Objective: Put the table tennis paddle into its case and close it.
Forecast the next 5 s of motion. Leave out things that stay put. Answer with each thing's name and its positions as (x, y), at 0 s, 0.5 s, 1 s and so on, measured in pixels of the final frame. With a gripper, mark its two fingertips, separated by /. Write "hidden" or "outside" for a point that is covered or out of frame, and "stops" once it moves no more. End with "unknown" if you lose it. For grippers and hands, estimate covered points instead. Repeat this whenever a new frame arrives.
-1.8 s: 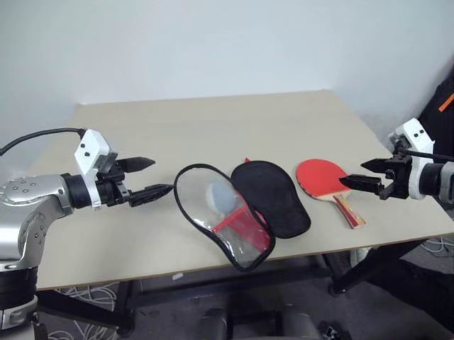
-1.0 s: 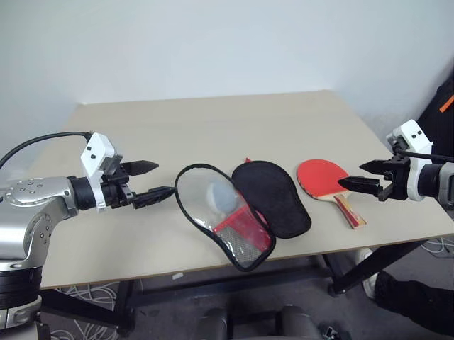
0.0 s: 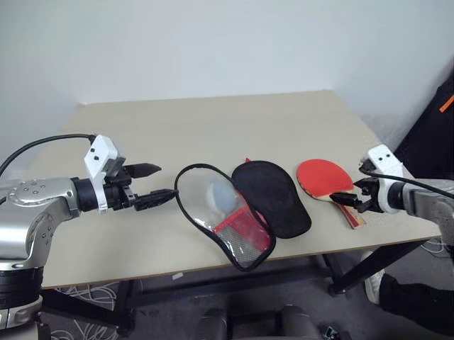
red table tennis paddle: (328, 188) (328, 188) (330, 186) (282, 156) (275, 175) (269, 190) (267, 194) (267, 194) (269, 195) (273, 195) (275, 195)
red and black paddle case: (243, 211) (243, 211) (243, 211) (243, 211) (243, 211) (244, 212) (245, 213) (245, 212) (256, 206) (275, 200) (277, 203)
left gripper: (162, 169)/(179, 191) (163, 162)/(180, 186) (197, 180)/(211, 204) (199, 182)/(213, 206) (198, 182)/(211, 206) (196, 182)/(210, 206) (183, 179)/(199, 202) (170, 185)/(181, 200) (212, 190)/(214, 193) (263, 185)/(266, 188) (258, 217)/(271, 230)
right gripper: (353, 183)/(329, 196) (353, 203)/(334, 210) (345, 200)/(336, 205) (297, 178)/(289, 182) (290, 194)/(283, 199) (287, 207)/(279, 212) (289, 206)/(277, 212) (308, 176)/(288, 185) (333, 146)/(310, 156) (342, 142)/(320, 155) (330, 147)/(312, 165)

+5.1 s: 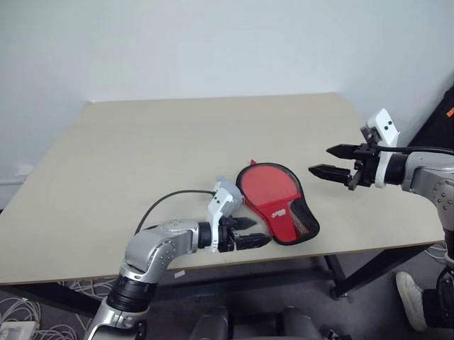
red table tennis paddle: (275, 195) (275, 195) (278, 195) (278, 196) (274, 201) (266, 217) (264, 225) (262, 229) (261, 232) stops
red and black paddle case: (277, 203) (277, 203) (280, 203) (280, 204) (274, 210) (267, 227) (264, 235) (263, 239) (261, 243) stops
blue and white plush zipper charm: (228, 194) (228, 194) (232, 193) (230, 193) (224, 194) (215, 197) (212, 198) (212, 198) stops
left gripper: (257, 222)/(272, 239) (279, 232)/(283, 237) (289, 225)/(290, 228) (276, 228)/(277, 231) (264, 234)/(265, 237) (253, 252)/(253, 255) (249, 262)/(250, 265) (245, 266)/(247, 270) (242, 271)/(243, 276) (246, 254)/(247, 259) (256, 240)/(257, 244)
right gripper: (326, 150)/(308, 169) (319, 147)/(300, 165) (317, 145)/(298, 162) (316, 145)/(297, 161) (314, 143)/(295, 159) (311, 144)/(293, 160) (309, 144)/(291, 161) (307, 146)/(288, 162) (304, 147)/(286, 164) (275, 149)/(257, 165) (238, 151)/(221, 167)

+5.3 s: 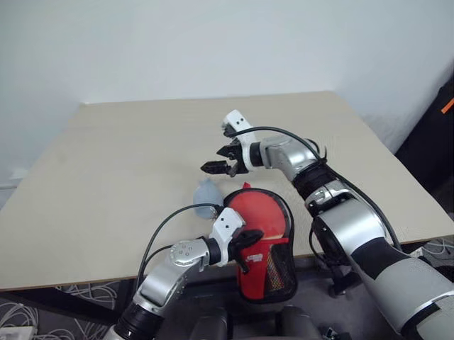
blue and white plush zipper charm: (208, 199) (208, 202) (210, 206) (212, 210) (209, 210) (206, 207) (198, 183) (221, 172) (249, 163) (278, 165) (300, 173)
left gripper: (262, 232)/(263, 234) (261, 232)/(262, 235) (261, 232)/(263, 235) (262, 232)/(263, 235) (259, 228)/(260, 231) (253, 222)/(254, 225) (256, 224)/(258, 226) (256, 224)/(258, 227) (257, 224)/(259, 227) (259, 223)/(260, 226) (261, 222)/(263, 224)
right gripper: (216, 152)/(200, 168) (215, 173)/(202, 189) (217, 187)/(208, 201) (218, 198)/(215, 206) (216, 202)/(214, 205) (211, 199)/(210, 202) (201, 175)/(199, 177) (222, 166)/(221, 169) (250, 159)/(249, 162) (282, 160)/(280, 163) (305, 169)/(304, 172)

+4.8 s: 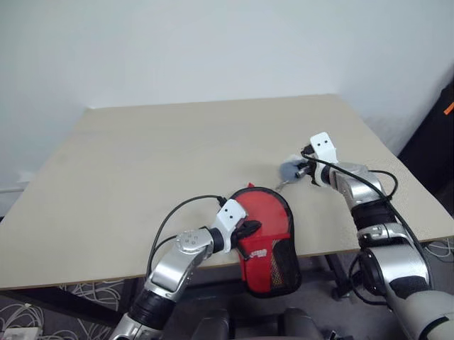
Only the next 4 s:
blue and white plush zipper charm: (293, 169) (309, 178) (323, 200) (321, 226) (319, 256) (318, 296) hidden hidden hidden
left gripper: (260, 222)/(262, 225) (262, 220)/(264, 223) (262, 220)/(263, 222) (263, 218)/(265, 221) (264, 217)/(265, 220) (265, 218)/(266, 221) (234, 190)/(244, 200) (204, 161)/(222, 178) (179, 157)/(200, 177)
right gripper: (299, 164)/(297, 167) (315, 176)/(314, 178) (331, 200)/(330, 203) (331, 227)/(331, 230) (336, 261)/(336, 266) (340, 302)/(340, 307) (328, 250)/(322, 262) (316, 198)/(304, 216) (315, 176)/(299, 194)

